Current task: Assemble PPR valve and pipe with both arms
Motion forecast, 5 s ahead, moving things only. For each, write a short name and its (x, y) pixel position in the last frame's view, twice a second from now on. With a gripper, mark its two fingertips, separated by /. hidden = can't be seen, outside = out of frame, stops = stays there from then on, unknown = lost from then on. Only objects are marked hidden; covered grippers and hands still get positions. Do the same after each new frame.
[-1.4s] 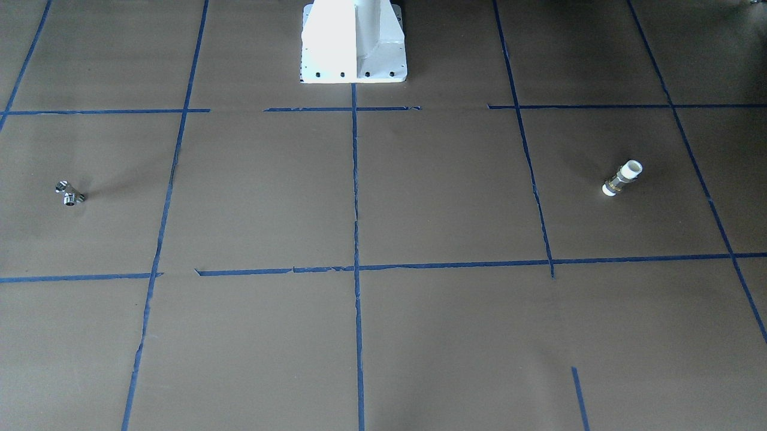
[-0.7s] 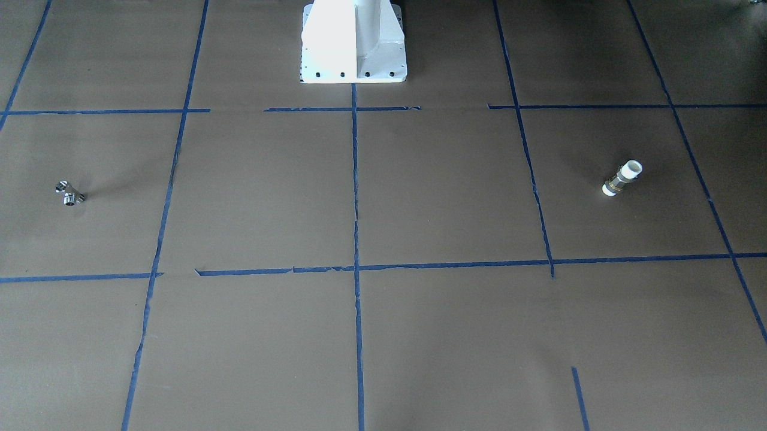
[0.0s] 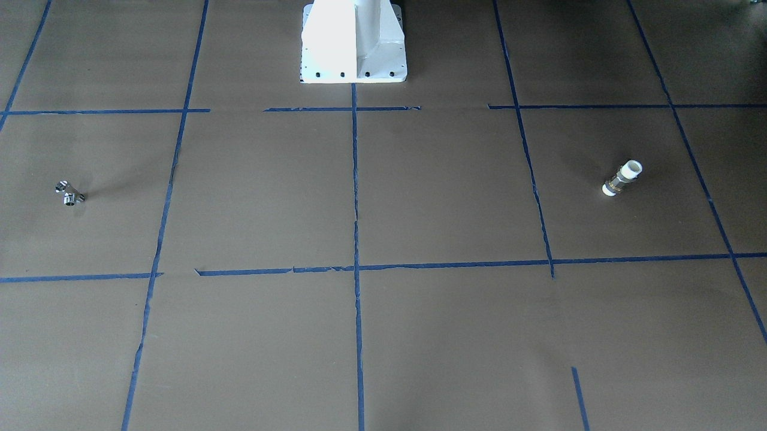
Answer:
white PPR pipe fitting: (622, 178) (622, 178) (622, 178) (622, 178) (622, 178) (622, 178) (622, 178) (622, 178) (618, 181) (611, 186) (543, 186)
robot's left gripper: outside outside/(761, 110) (746, 136)/(706, 131) (688, 144)/(650, 143) (657, 156)/(617, 154) (651, 164)/(613, 163) (646, 167)/(615, 166) (644, 169)/(613, 167) (638, 170)/(618, 169) (631, 174)/(615, 173) (575, 184)/(559, 182)

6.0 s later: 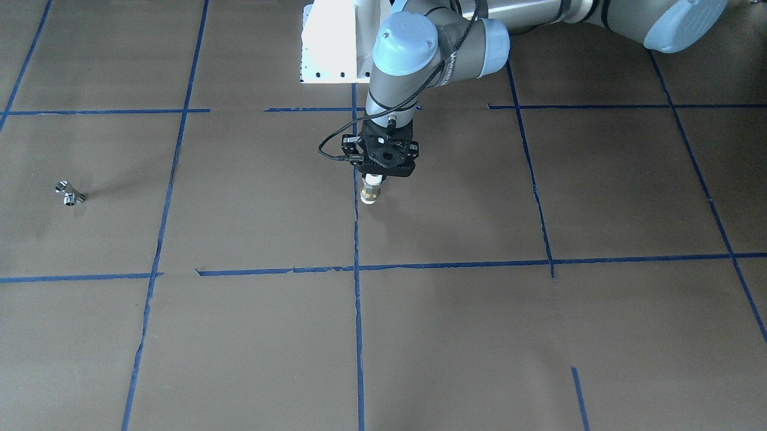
white PPR pipe fitting: (372, 186) (365, 185) (359, 185) stops
robot's left gripper: (384, 176)/(368, 174) (365, 176)/(349, 175) (365, 176)/(349, 175) (367, 175)/(351, 174) (364, 171)/(348, 171) (369, 169)/(339, 167) (371, 166)/(333, 163) (376, 152)/(335, 147) (416, 127)/(375, 120) (429, 119)/(388, 112) (429, 118)/(389, 111)
robot's right gripper: outside outside outside outside outside outside outside outside (36, 149)/outside (78, 185)/(32, 195) (89, 187)/(44, 197)

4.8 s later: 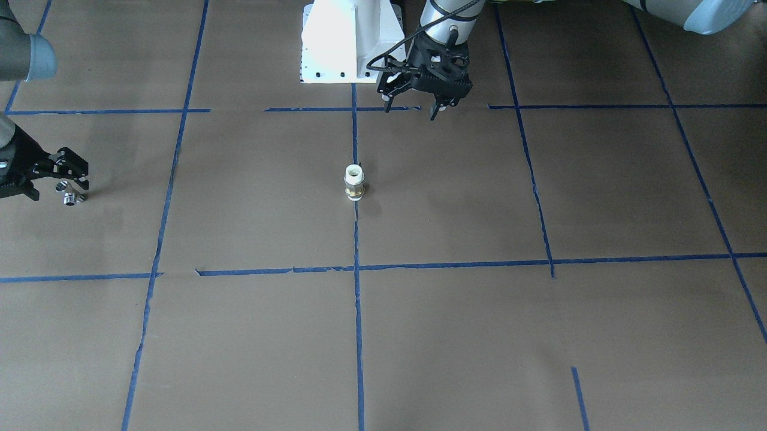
small chrome valve: (69, 193) (71, 193) (72, 193) (110, 184) (202, 171) (293, 157) (339, 152) (344, 155) (350, 158) stops
robot's left gripper: (429, 118)/(389, 111) (429, 118)/(389, 111) (429, 118)/(389, 111) (429, 117)/(389, 109) (437, 115)/(397, 107) (457, 115)/(418, 109) (470, 115)/(430, 112) (475, 117)/(434, 115) stops
robot's right gripper: (87, 187)/(41, 198) (90, 187)/(47, 197) (79, 194)/(65, 197) (115, 182)/(101, 185) (234, 163)/(221, 165) (318, 146)/(304, 147) (360, 160)/(346, 157) stops

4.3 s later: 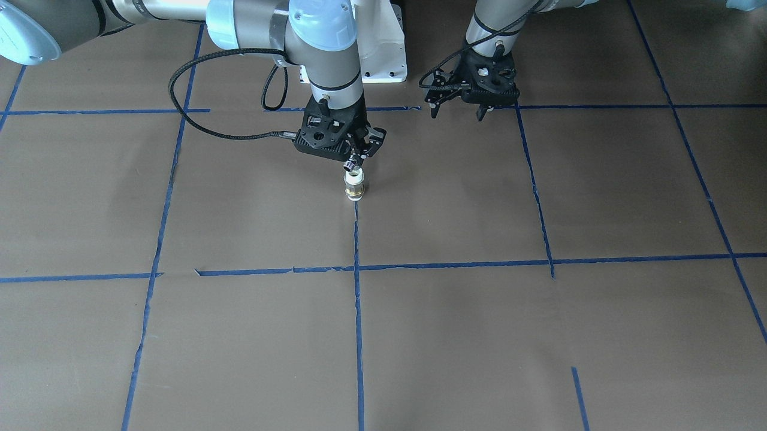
robot's left gripper: (476, 119)/(435, 116) (476, 118)/(435, 115) (476, 118)/(435, 115) (476, 117)/(435, 115) (476, 117)/(435, 115) (476, 117)/(434, 115) (476, 117)/(434, 114) (500, 114)/(459, 112) (552, 105)/(510, 101) (620, 103)/(575, 94) (705, 118)/(659, 105)
robot's right gripper: (360, 161)/(347, 158) (360, 163)/(347, 160) (359, 165)/(346, 162) (357, 166)/(344, 163) (358, 167)/(344, 164) (363, 167)/(342, 162) (368, 161)/(335, 154) (296, 134)/(252, 129) (153, 136)/(103, 135) outside outside

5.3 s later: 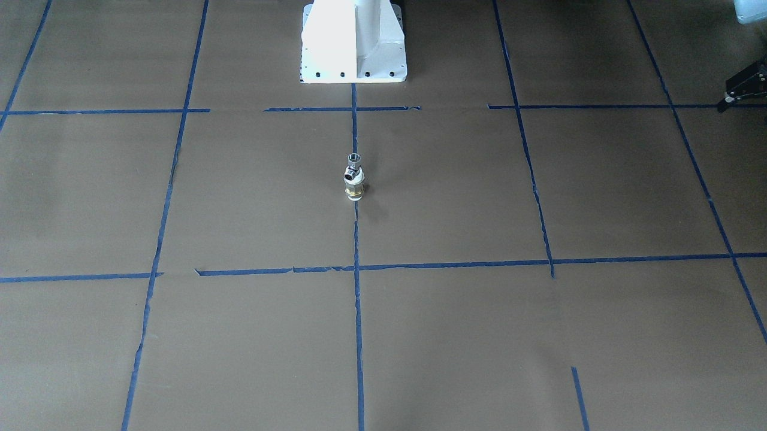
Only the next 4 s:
robot's left gripper: (762, 123)/(719, 109) outside/(754, 104) outside/(757, 100) outside/(765, 97) outside/(765, 96) outside/(764, 100) stops

